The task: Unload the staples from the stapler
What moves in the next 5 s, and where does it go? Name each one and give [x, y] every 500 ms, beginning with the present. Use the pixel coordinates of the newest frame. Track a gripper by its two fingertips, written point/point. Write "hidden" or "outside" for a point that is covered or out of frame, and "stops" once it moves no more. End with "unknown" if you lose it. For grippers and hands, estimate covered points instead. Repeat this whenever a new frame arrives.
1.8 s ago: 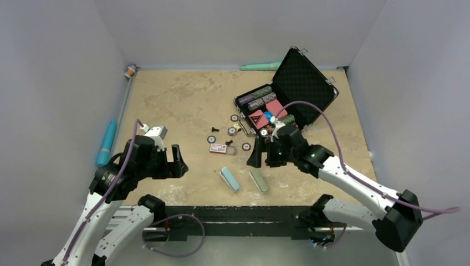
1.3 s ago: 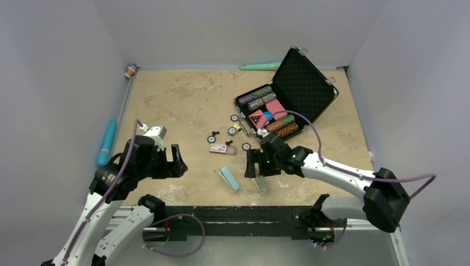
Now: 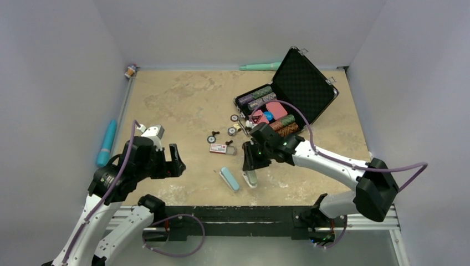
green stapler: [250, 176] [229, 160] [212, 151] [208, 140] [207, 127] [206, 113] [204, 110] [203, 110] [200, 114] [197, 122] [187, 146]
robot's left gripper: [164, 167]/[185, 166] [166, 168]/[187, 167] [171, 159]/[190, 159] [187, 138]/[198, 133] [197, 126]/[198, 119] [198, 127]/[196, 119] [199, 118]/[194, 109] [198, 114]/[193, 107] [195, 108]/[194, 106] [194, 117]/[194, 113] [176, 143]/[182, 139]
robot's right gripper: [245, 169]/[250, 167] [221, 146]/[227, 145] [208, 141]/[213, 139] [203, 131]/[207, 131] [210, 110]/[213, 112] [206, 103]/[210, 106] [206, 98]/[208, 101] [203, 99]/[205, 102] [201, 101]/[203, 104] [201, 104]/[209, 112] [215, 111]/[228, 114]

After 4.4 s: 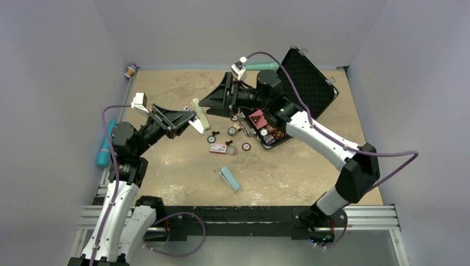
green stapler: [198, 118] [189, 142] [179, 161] [183, 154] [184, 153] [184, 152] [185, 153] [186, 153] [191, 147] [196, 142] [203, 134]
robot's left gripper: [194, 115]/[194, 112] [179, 138]/[184, 134] [170, 156]/[176, 153] [175, 148]/[181, 146] [177, 146]/[183, 144] [177, 146]/[183, 144] [178, 145]/[184, 143] [177, 145]/[183, 142] [179, 145]/[185, 143] [191, 140]/[196, 137] [199, 131]/[202, 127]
robot's right gripper: [200, 103]/[207, 111] [214, 109]/[227, 113] [211, 121]/[219, 122] [190, 133]/[191, 133] [189, 137]/[190, 137] [188, 140]/[188, 140] [190, 148]/[190, 148] [195, 154]/[195, 154] [198, 126]/[213, 132] [210, 119]/[220, 123] [211, 131]/[216, 132]

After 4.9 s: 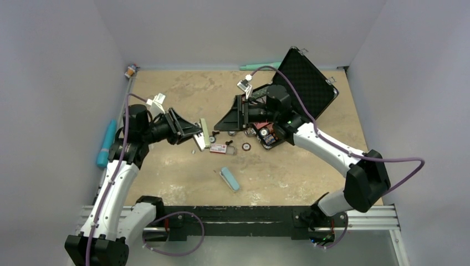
green stapler: [201, 136] [202, 132] [201, 130] [199, 129] [198, 128] [198, 127] [197, 127] [202, 128] [244, 125] [279, 148] [287, 156]
robot's left gripper: [198, 132]/[201, 129] [200, 129]/[201, 126] [199, 126]/[200, 124] [197, 125]/[198, 123] [195, 124]/[197, 121] [194, 123]/[196, 121] [194, 123]/[196, 121] [189, 129]/[197, 120] [168, 152]/[184, 143] [155, 165]/[176, 157] [153, 169]/[174, 162]
robot's right gripper: [214, 128]/[219, 130] [197, 133]/[201, 133] [192, 138]/[195, 138] [192, 137]/[194, 137] [191, 137]/[194, 137] [191, 136]/[194, 136] [193, 137]/[194, 136] [197, 137]/[198, 136] [242, 126]/[247, 127] [278, 151]/[284, 154] [284, 161]/[290, 164]

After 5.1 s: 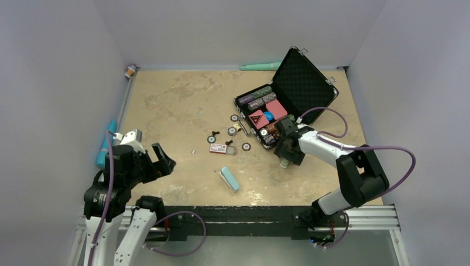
robot's left gripper: [153, 169]/[174, 162] [154, 169]/[175, 163] [157, 169]/[178, 164] [158, 169]/[178, 165] [161, 169]/[181, 165] [174, 172]/[191, 168] [193, 177]/[209, 172] [219, 173]/[236, 169] [217, 178]/[232, 173] [228, 178]/[234, 176] [219, 166]/[225, 164]
robot's right gripper: [280, 155]/[294, 162] [269, 144]/[289, 151] [231, 165]/[249, 159] [221, 179]/[239, 169] [221, 180]/[235, 173] [218, 181]/[237, 172] [227, 167]/[247, 162] [248, 138]/[269, 140] [254, 147]/[275, 146] [250, 146]/[269, 142] [249, 137]/[268, 132]

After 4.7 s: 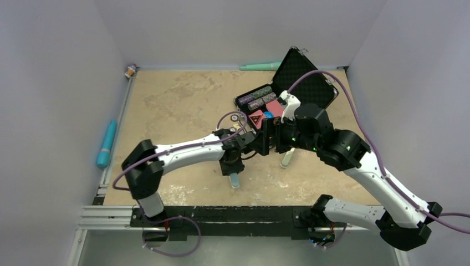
light blue stapler: [234, 175] [222, 171] [226, 153] [228, 147] [228, 146] [227, 142] [227, 140] [227, 143] [227, 146] [222, 164] [218, 169]
robot's left gripper: [230, 174]/[236, 172] [216, 167]/[221, 166] [221, 150]/[223, 150] [223, 146]/[225, 145] [224, 143]/[225, 143] [225, 139]/[226, 138] [225, 137]/[225, 135] [221, 140]/[224, 137] [201, 150]/[210, 146] [200, 155]/[201, 155] [205, 159]/[205, 159]
robot's right gripper: [250, 145]/[269, 139] [247, 129]/[263, 125] [235, 128]/[244, 128] [235, 125]/[240, 128] [233, 129]/[239, 133] [233, 128]/[236, 130] [233, 128]/[234, 129] [232, 131]/[233, 132] [232, 135]/[235, 136] [221, 158]/[226, 159] [218, 159]/[223, 159]

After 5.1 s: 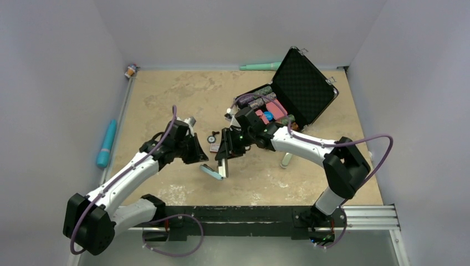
light blue stapler: [217, 168] [217, 169] [218, 171] [220, 175] [218, 175] [220, 175] [223, 170] [222, 165] [221, 154] [220, 133] [219, 113]
robot's left gripper: [207, 158]/[207, 158] [208, 163]/[208, 163] [206, 169]/[206, 169] [207, 178]/[207, 178] [210, 179]/[210, 179] [210, 180]/[210, 180] [212, 174]/[215, 172] [216, 168]/[219, 166] [200, 147]/[214, 146] [200, 138]/[213, 137] [216, 123]/[221, 124]
robot's right gripper: [217, 159]/[222, 159] [215, 159]/[221, 159] [217, 161]/[223, 161] [220, 160]/[226, 161] [217, 161]/[224, 161] [220, 159]/[226, 160] [221, 156]/[227, 157] [220, 157]/[226, 158] [218, 149]/[224, 150] [219, 119]/[224, 121] [218, 100]/[220, 102]

